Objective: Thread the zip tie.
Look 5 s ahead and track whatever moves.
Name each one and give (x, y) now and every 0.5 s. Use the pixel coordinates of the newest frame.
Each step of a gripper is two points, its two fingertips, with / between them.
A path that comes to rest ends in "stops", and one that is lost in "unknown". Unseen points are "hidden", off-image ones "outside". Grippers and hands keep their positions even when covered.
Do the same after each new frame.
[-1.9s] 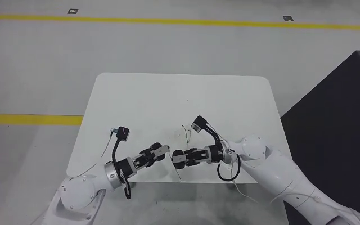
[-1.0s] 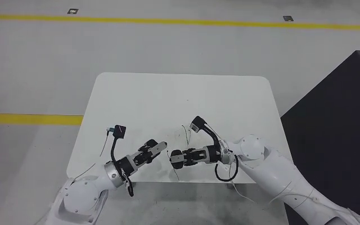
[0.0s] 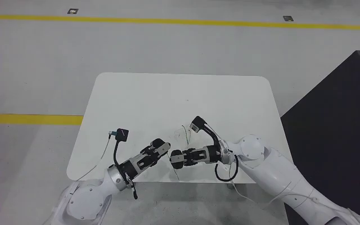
black zip tie: (172, 165) (172, 164) (172, 162) (173, 160) (172, 161) (172, 162) (171, 162) (167, 160) (163, 158) (160, 156) (160, 154)
robot's left gripper: (165, 144)/(170, 144) (164, 143)/(169, 144) (166, 145)/(172, 146) (168, 145)/(170, 145) (169, 146)/(170, 146) (164, 143)/(170, 144) (167, 146)/(171, 146) (169, 146)/(169, 146) (164, 141)/(164, 141) (159, 136)/(160, 136) (159, 138)/(159, 138)
robot's right gripper: (169, 160)/(169, 160) (169, 159)/(169, 159) (170, 156)/(170, 156) (169, 156)/(169, 156) (169, 155)/(169, 156) (169, 158)/(169, 158) (169, 158)/(169, 158) (170, 156)/(170, 156) (174, 152)/(172, 158) (169, 160)/(173, 163) (160, 160)/(164, 161)

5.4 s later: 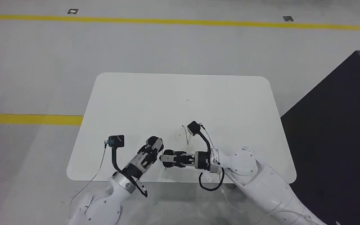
black zip tie: (163, 154) (168, 157) (166, 155) (166, 154) (167, 153) (167, 152) (180, 152) (200, 155) (228, 158) stops
robot's left gripper: (161, 139)/(161, 139) (165, 140)/(165, 140) (162, 137)/(162, 137) (161, 137)/(161, 137) (161, 136)/(161, 136) (149, 137)/(162, 136) (142, 141)/(149, 136) (142, 141)/(149, 136) (142, 141)/(149, 136) (142, 141)/(149, 136) (167, 125)/(186, 118)
robot's right gripper: (159, 158)/(162, 158) (160, 157)/(161, 157) (160, 157)/(161, 157) (161, 155)/(162, 155) (161, 155)/(161, 155) (163, 156)/(163, 156) (176, 153)/(176, 153) (199, 163)/(199, 163) (225, 161)/(225, 161) stops

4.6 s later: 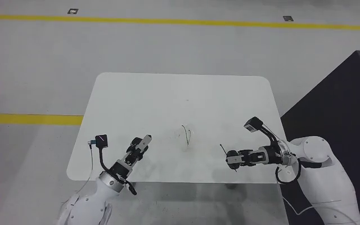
black zip tie: (228, 157) (228, 157) (228, 157) (231, 159) (238, 164) (234, 168) (224, 171) (214, 182) (205, 197) (197, 206) (189, 192)
robot's left gripper: (143, 141)/(150, 136) (171, 120)/(192, 111) (174, 120)/(195, 107) stops
robot's right gripper: (225, 161)/(225, 161) (225, 161)/(225, 161) (225, 161)/(225, 161) (225, 167)/(225, 167) (238, 172)/(238, 172) (207, 188)/(207, 188) (228, 181)/(228, 180) (175, 203)/(174, 202) (186, 217)/(186, 216) outside (182, 189)/(182, 188)

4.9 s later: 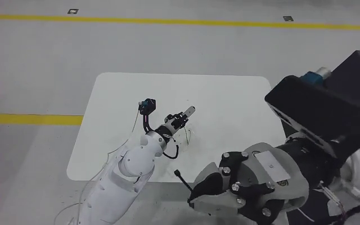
black zip tie: (193, 193) (175, 190) (186, 216) (217, 142) (242, 125) (245, 124) stops
robot's left gripper: (174, 120)/(195, 107) (174, 120)/(195, 107) (174, 120)/(195, 107) (174, 120)/(195, 107) (174, 120)/(195, 107) (174, 120)/(195, 107) (174, 120)/(195, 107) (176, 129)/(201, 116) (186, 133)/(210, 117) (180, 131)/(208, 116) (184, 128)/(200, 119)
robot's right gripper: (189, 207)/(188, 206) (170, 199)/(170, 198) outside (211, 126)/(211, 125) (237, 128)/(237, 128) (241, 127)/(241, 127) stops

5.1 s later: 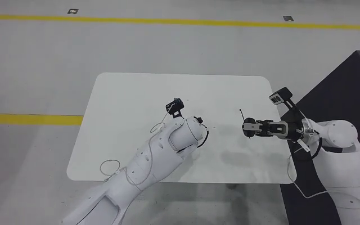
black zip tie: (245, 124) (245, 124) (245, 124) (245, 124) (245, 124) (245, 124) (245, 124) (245, 124) (244, 129) (242, 135) (245, 134)
robot's left gripper: (184, 127)/(201, 118) (179, 129)/(194, 122) (179, 133)/(193, 126) (180, 131)/(194, 125) (180, 131)/(192, 125) (181, 130)/(192, 125) (179, 127)/(187, 123) (183, 124)/(183, 124) (188, 118)/(188, 118) (196, 109)/(197, 109) (211, 111)/(211, 111)
robot's right gripper: (241, 127)/(241, 127) (241, 127)/(241, 127) (241, 127)/(241, 127) (241, 127)/(241, 127) (241, 127)/(241, 127) (241, 127)/(241, 127) (241, 127)/(241, 127) (241, 127)/(241, 127) (241, 127)/(241, 127) (239, 138)/(239, 138) (245, 136)/(245, 136)

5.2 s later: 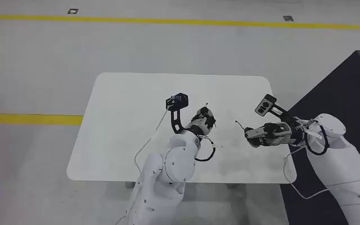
black zip tie: (246, 132) (240, 146) (240, 149) (238, 151) (238, 151) (238, 152) (235, 155) (237, 160) (238, 159) stops
black zip tie: (210, 115) (209, 116) (215, 122) (220, 126) (221, 127) (221, 127) (220, 125) (219, 125) (222, 128) (224, 131) (224, 131)
robot's left gripper: (211, 111)/(211, 111) (210, 113)/(210, 113) (219, 121)/(219, 121) (222, 120)/(222, 120) (221, 122)/(222, 122) (222, 123)/(223, 123) (221, 121)/(222, 121) (220, 122)/(221, 122) (223, 125)/(223, 125) stops
robot's right gripper: (244, 136)/(244, 136) (237, 149)/(237, 149) (237, 152)/(237, 153) (235, 153)/(235, 154) (235, 155)/(235, 155) (237, 154)/(237, 154) (233, 163)/(233, 163) (233, 165)/(233, 165) (239, 162)/(239, 162) stops

